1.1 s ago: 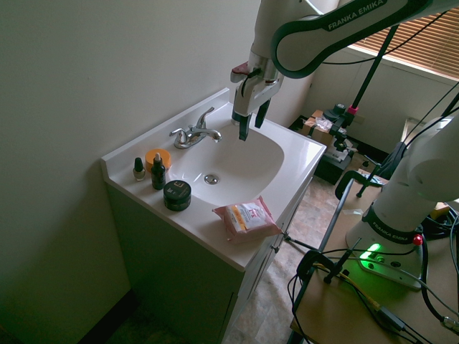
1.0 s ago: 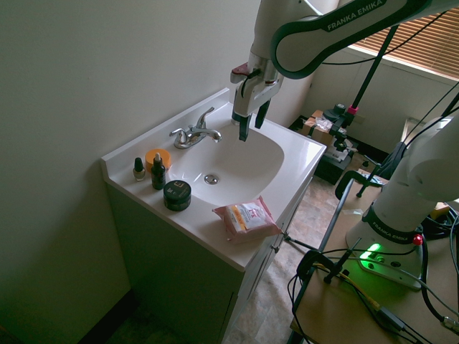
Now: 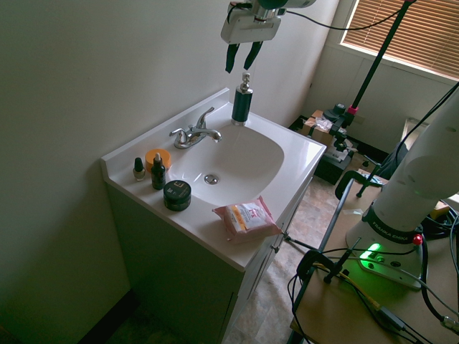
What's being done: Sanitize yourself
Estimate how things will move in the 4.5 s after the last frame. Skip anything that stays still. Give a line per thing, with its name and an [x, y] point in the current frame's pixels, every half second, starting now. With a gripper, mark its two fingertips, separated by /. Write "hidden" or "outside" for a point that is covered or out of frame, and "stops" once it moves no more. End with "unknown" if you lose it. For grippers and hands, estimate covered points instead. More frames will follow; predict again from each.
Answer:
robot gripper: [229, 72]/[246, 69] [238, 67]/[248, 66] [245, 71]/[247, 71] [248, 70]/[250, 70] [248, 75]/[250, 75] [245, 70]/[247, 70] [242, 63]/[244, 63] [239, 59]/[241, 59] [240, 78]/[248, 76] [241, 88]/[252, 85]

